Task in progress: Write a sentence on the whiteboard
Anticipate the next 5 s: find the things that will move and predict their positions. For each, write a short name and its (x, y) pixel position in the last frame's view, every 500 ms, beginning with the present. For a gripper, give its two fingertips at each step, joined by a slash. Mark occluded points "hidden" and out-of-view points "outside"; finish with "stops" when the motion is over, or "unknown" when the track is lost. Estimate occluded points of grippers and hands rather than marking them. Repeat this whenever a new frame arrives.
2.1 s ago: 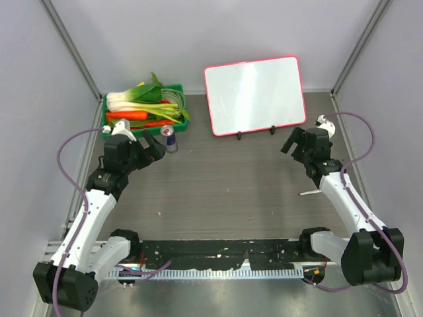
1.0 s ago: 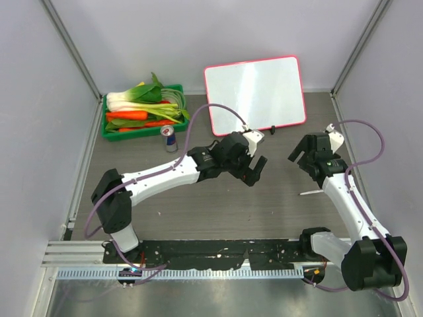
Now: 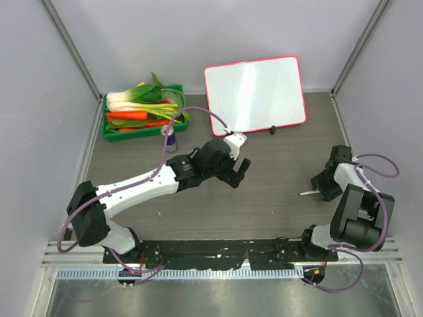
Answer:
white marker with magenta cap: (319, 192) (321, 188) (309, 175) (254, 145) (230, 129) (223, 128) (222, 133) (212, 131) (193, 131) (189, 132) (187, 131)
robot's left gripper: (224, 161)/(244, 175) (216, 157)/(237, 171) (200, 150)/(223, 161) (198, 157)/(216, 156) (216, 154)/(225, 153) (217, 150)/(225, 150) (223, 146)/(224, 146) (214, 143)/(214, 143) (197, 142)/(197, 142) (192, 145)/(192, 145) (190, 146)/(190, 146)
robot's right gripper: (315, 189)/(324, 200) (318, 188)/(320, 191) (306, 175)/(308, 177) (253, 141)/(256, 142) (224, 130)/(226, 130) (220, 131)/(222, 132) (221, 134)/(222, 134) (222, 138)/(236, 142) (245, 146)/(267, 148) (247, 154)/(269, 153) (238, 147)/(253, 148)

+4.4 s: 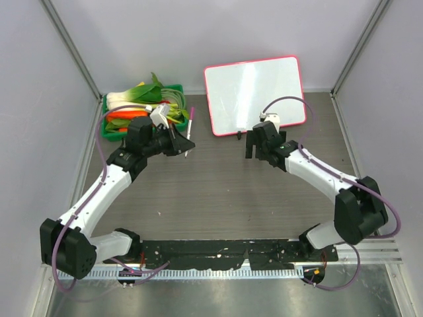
pink-framed whiteboard: (255, 96) (255, 96) (255, 96) (255, 96) (256, 100) (265, 119) (273, 143) (271, 148) (268, 152) stops
white marker with magenta cap: (189, 132) (188, 132) (186, 131) (186, 131) (186, 131) (183, 135) (179, 140) (178, 142) (178, 143) (188, 146) (196, 148)
robot's left gripper: (192, 144)/(193, 144) (190, 146)/(191, 146) (188, 144)/(189, 144) (189, 143)/(190, 143) (189, 143)/(190, 143) (186, 148)/(187, 148) (183, 152)/(184, 152) (182, 154)/(183, 154) (182, 155)/(183, 155) (191, 158)/(191, 158) (200, 161)/(200, 161)
robot's right gripper: (251, 152)/(273, 152) (237, 150)/(255, 151) (234, 140)/(247, 141) (234, 138)/(240, 138) (237, 140)/(240, 139) (246, 163)/(250, 163) (249, 193)/(252, 193) (233, 201)/(245, 200) (213, 186)/(232, 181) (206, 147)/(217, 145) (195, 147)/(200, 146)

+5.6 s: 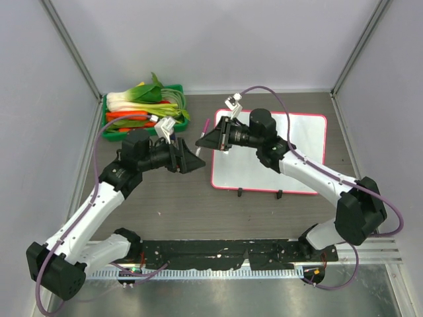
white marker with magenta cap: (201, 143) (207, 141) (215, 136) (216, 136) (215, 135) (213, 137) (216, 139) (217, 139) (218, 139) (219, 141) (220, 146)
robot's left gripper: (193, 159)/(205, 162) (198, 156)/(205, 157) (200, 155)/(205, 157) (202, 155)/(207, 156) (205, 156)/(205, 156) (203, 157)/(203, 157) (205, 160)/(205, 160) (206, 160)/(206, 160) (206, 160)/(206, 160) (206, 161)/(206, 161) (205, 167)/(206, 167)
robot's right gripper: (197, 143)/(198, 143) (204, 138)/(205, 138) (211, 135)/(212, 135) (211, 135)/(212, 135) (212, 134)/(213, 134) (215, 139)/(223, 139) (209, 144)/(213, 143) (209, 144)/(209, 143) (207, 149)/(208, 148) (206, 150)/(207, 150) (207, 153)/(207, 152)

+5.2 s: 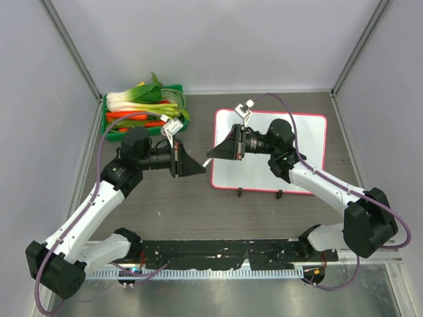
white marker with magenta cap: (221, 148) (221, 150) (221, 152) (222, 153) (230, 153) (247, 153) (265, 154) (279, 152) (280, 153) (277, 152) (276, 151)
robot's left gripper: (205, 168)/(205, 169) (204, 170)/(205, 171) (204, 172)/(204, 172) (203, 171)/(205, 174) (192, 161)/(204, 170) (193, 168)/(208, 173) (207, 177)/(224, 182) (208, 181)/(227, 183) (200, 163)/(216, 162) (215, 155)/(220, 154) (212, 159)/(212, 159)
robot's right gripper: (207, 155)/(207, 154) (207, 157)/(207, 157) (208, 159)/(208, 159) (209, 161)/(208, 160) (217, 159)/(219, 158) (240, 156)/(243, 156) (255, 156)/(258, 155) (271, 153)/(274, 153) (270, 154)/(274, 154) (268, 151)/(272, 152) (268, 151)/(271, 151)

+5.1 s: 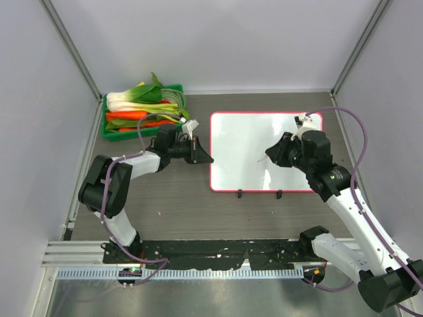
robot's left gripper: (211, 160)/(212, 160) (207, 162)/(209, 162) (196, 152)/(210, 155) (193, 144)/(209, 144) (203, 147)/(213, 146) (211, 150)/(216, 150) (215, 158)/(215, 158) (211, 163)/(212, 163) (197, 149)/(208, 151) (186, 152)/(201, 154) (182, 160)/(198, 160)

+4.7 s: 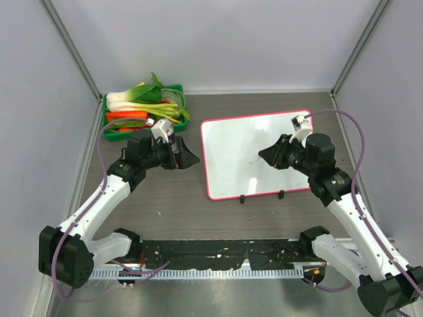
white marker with magenta cap: (269, 153) (271, 158) (265, 150) (264, 148) (268, 152) (268, 155) (267, 155) (265, 154) (263, 153) (260, 149) (257, 146)
robot's left gripper: (182, 159)/(198, 159) (184, 160)/(200, 160) (186, 164)/(202, 163) (185, 166)/(201, 166) (185, 166)/(200, 166) (185, 163)/(200, 163) (184, 164)/(200, 164) (185, 164)/(200, 164) (190, 164)/(205, 164) (204, 162)/(213, 162) (211, 160)/(214, 161)
robot's right gripper: (260, 153)/(263, 152) (262, 157)/(265, 157) (257, 148)/(259, 148) (256, 147)/(258, 147) (259, 151)/(262, 151) (259, 154)/(261, 154) (258, 154)/(260, 154) (257, 153)/(260, 153) (254, 153)/(257, 152) (251, 150)/(253, 150) (248, 147)/(251, 147)

